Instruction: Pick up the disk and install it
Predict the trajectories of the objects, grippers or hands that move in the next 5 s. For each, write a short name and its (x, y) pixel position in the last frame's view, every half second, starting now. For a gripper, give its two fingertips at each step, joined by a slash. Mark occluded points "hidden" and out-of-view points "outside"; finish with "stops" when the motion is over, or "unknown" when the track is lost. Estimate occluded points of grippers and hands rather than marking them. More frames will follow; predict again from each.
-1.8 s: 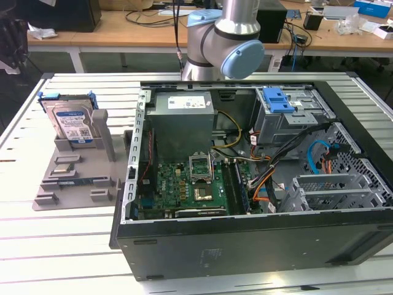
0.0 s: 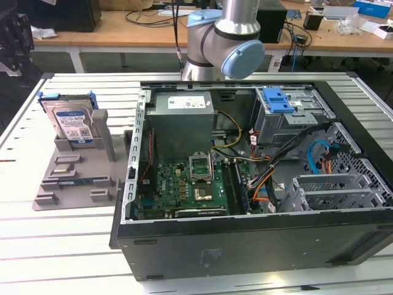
gripper: (33, 80)/(28, 86) (34, 77)/(26, 88) (41, 75)/(34, 86) (47, 73)/(40, 84) (51, 73)/(44, 84) (55, 74)/(48, 85) (58, 75)/(51, 87) (62, 81)/(56, 92) (62, 86)/(57, 97) (61, 92)/(56, 103) (62, 96)/(58, 107)

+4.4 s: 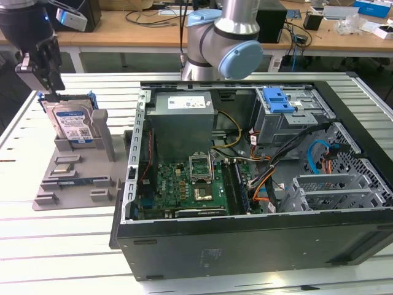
hard disk in blue caddy: (73, 122) (73, 122) (73, 122) (73, 122) (73, 122) (73, 121) (73, 121) (73, 120) (71, 116) (68, 109) (65, 99)
gripper: (60, 90)/(55, 101) (62, 95)/(58, 106) (64, 100)/(60, 111) (66, 104)/(62, 115) (67, 108)/(64, 119) (67, 109)/(64, 120) (67, 111)/(65, 119) (67, 111)/(65, 119) (66, 107)/(63, 115) (62, 98)/(59, 105) (59, 88)/(56, 96)

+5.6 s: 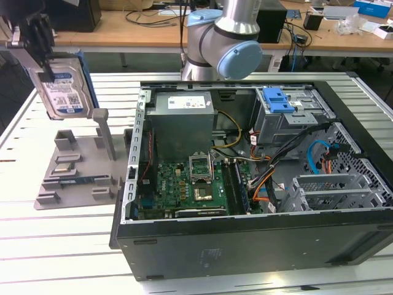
hard disk in blue caddy: (61, 87) (58, 78) (55, 70) (51, 61) (47, 51) (42, 39) (37, 25) (34, 17) (32, 9) (37, 9) (47, 10)
gripper: (54, 76)/(51, 83) (50, 65)/(46, 72) (46, 55)/(42, 62) (43, 46)/(39, 53) (39, 36)/(34, 43) (34, 23)/(29, 30) (28, 9)/(23, 15) outside/(17, 1) outside outside outside

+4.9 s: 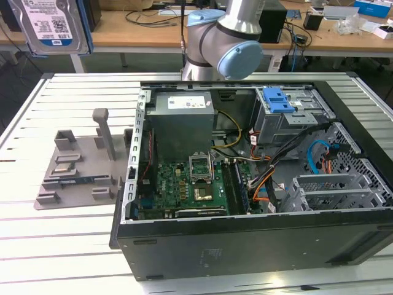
hard disk in blue caddy: (44, 10) (58, 10) (75, 10) (94, 10) (112, 11) (129, 11) (147, 11) (163, 11) (173, 12) (182, 15) (188, 19)
gripper: outside outside outside outside outside outside outside outside outside/(169, 1) outside/(176, 4) (181, 1)/(183, 7)

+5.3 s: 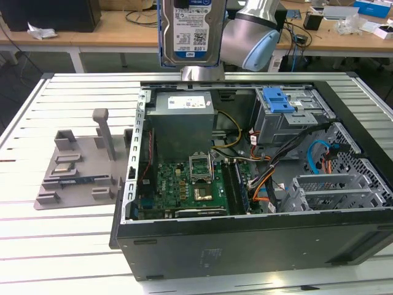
hard disk in blue caddy: (192, 21) (197, 24) (202, 27) (208, 31) (211, 33) (215, 35) (219, 38) (223, 40) (228, 44) (234, 48) (239, 52)
gripper: (185, 4)/(187, 10) (190, 6)/(192, 12) (195, 9)/(197, 15) (200, 11)/(202, 18) (205, 14)/(207, 21) (208, 16)/(212, 23) (213, 18)/(216, 25) (217, 20)/(220, 28) (222, 24)/(226, 32) (227, 27)/(231, 35) (231, 29)/(235, 38)

